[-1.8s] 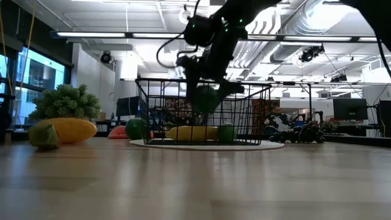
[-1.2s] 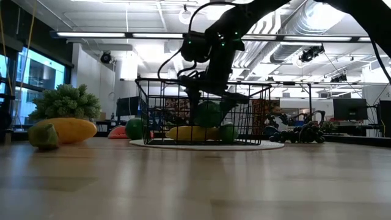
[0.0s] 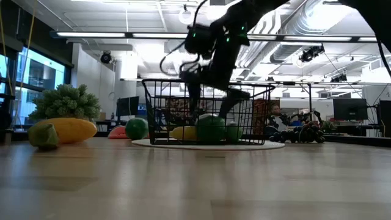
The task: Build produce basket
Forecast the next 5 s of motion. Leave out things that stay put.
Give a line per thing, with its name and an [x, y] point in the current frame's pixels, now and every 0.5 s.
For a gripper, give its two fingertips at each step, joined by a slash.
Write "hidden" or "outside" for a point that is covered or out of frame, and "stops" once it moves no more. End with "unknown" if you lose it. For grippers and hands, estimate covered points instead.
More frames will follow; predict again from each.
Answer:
robot's left gripper: outside outside outside outside outside outside outside outside outside [129, 19]/[121, 3] [96, 82]/[68, 77]
robot's right gripper: [193, 112]/[218, 120] [226, 48]/[246, 54] [268, 50]/[287, 61] outside/[269, 17] outside outside outside outside/[257, 4] outside/[257, 10] stops

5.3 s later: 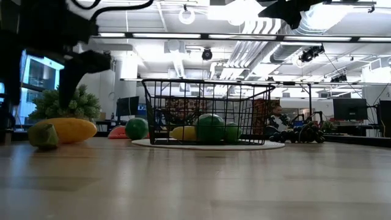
watermelon slice with green rind: [43, 136] [33, 136] [40, 136] [44, 136] hidden hidden hidden [181, 3] [182, 3] [181, 34] [178, 75]
robot's left gripper: [68, 113]/[26, 112] [60, 133]/[16, 137] [67, 144]/[27, 150] [68, 145]/[30, 149] [60, 146]/[37, 148] [79, 98]/[62, 96] outside outside outside [185, 38]/[190, 33] [184, 97]/[193, 94]
robot's right gripper: [258, 1]/[258, 15] [258, 1]/[258, 16] [258, 1]/[258, 16] [258, 1]/[258, 16] [258, 1]/[258, 15] [258, 1]/[258, 15] [258, 0]/[258, 16] outside/[257, 11] outside/[256, 1] outside/[256, 7] outside/[256, 8]

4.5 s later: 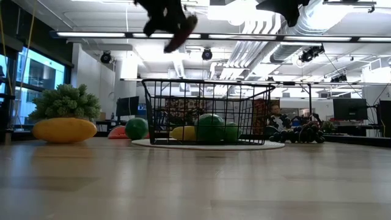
watermelon slice with green rind: [181, 34] [178, 75] [173, 105] [166, 121] [161, 134] stops
robot's left gripper: [185, 38]/[190, 33] [184, 97]/[193, 94] [177, 96]/[186, 94] [174, 98]/[184, 97] [173, 98]/[188, 95] [203, 13]/outside outside outside stops
robot's right gripper: outside/[256, 7] outside/[256, 8] outside/[257, 9] outside/[257, 9] outside/[257, 11] outside/[257, 9] outside/[256, 5] outside/[256, 1] outside/[256, 1] [277, 58]/[289, 59] [303, 106]/[320, 106]

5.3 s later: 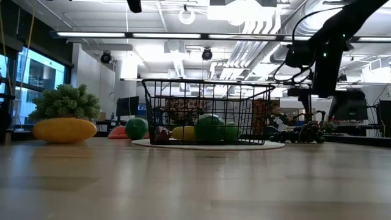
bunch of dark grapes: [299, 134] [299, 134] [299, 134] [298, 134] [292, 100] [281, 36] [270, 8] [262, 9] [249, 12] [216, 38] [190, 91]
robot's right gripper: [307, 117]/[326, 119] [306, 128]/[324, 133] [300, 133]/[317, 140] [302, 137]/[314, 142] [293, 109]/[294, 110] [266, 24]/[266, 26] outside outside outside [195, 25]/[195, 27] [175, 83]/[175, 84]

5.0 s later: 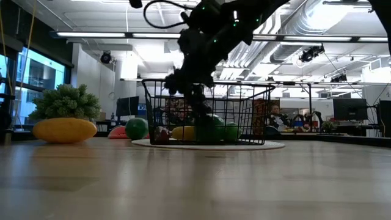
bunch of dark grapes: [189, 95] [191, 109] [187, 122] [183, 128] stops
robot's left gripper: outside outside outside outside outside outside outside outside outside outside [16, 61]/outside
robot's right gripper: [174, 85]/[175, 86] [178, 102]/[179, 103] [175, 100]/[183, 105] [205, 78]/[210, 85] outside/[238, 16] outside/[246, 0] outside outside outside/[246, 1] outside/[246, 2] outside/[246, 6]

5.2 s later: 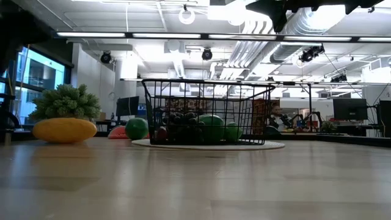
long pale yellow vegetable: hidden hidden [1, 127] [1, 128] [12, 103] [30, 63] [77, 38] [131, 18] [163, 6] stops
robot's left gripper: [4, 84]/outside outside outside outside outside [32, 103]/outside [181, 6]/outside outside [177, 0]/outside [177, 3]/outside [177, 3]/outside
robot's right gripper: outside/[246, 7] outside/[246, 11] outside/[245, 14] outside/[243, 16] outside/[243, 16] outside/[243, 17] outside/[244, 18] outside/[243, 13] outside/[243, 11] stops

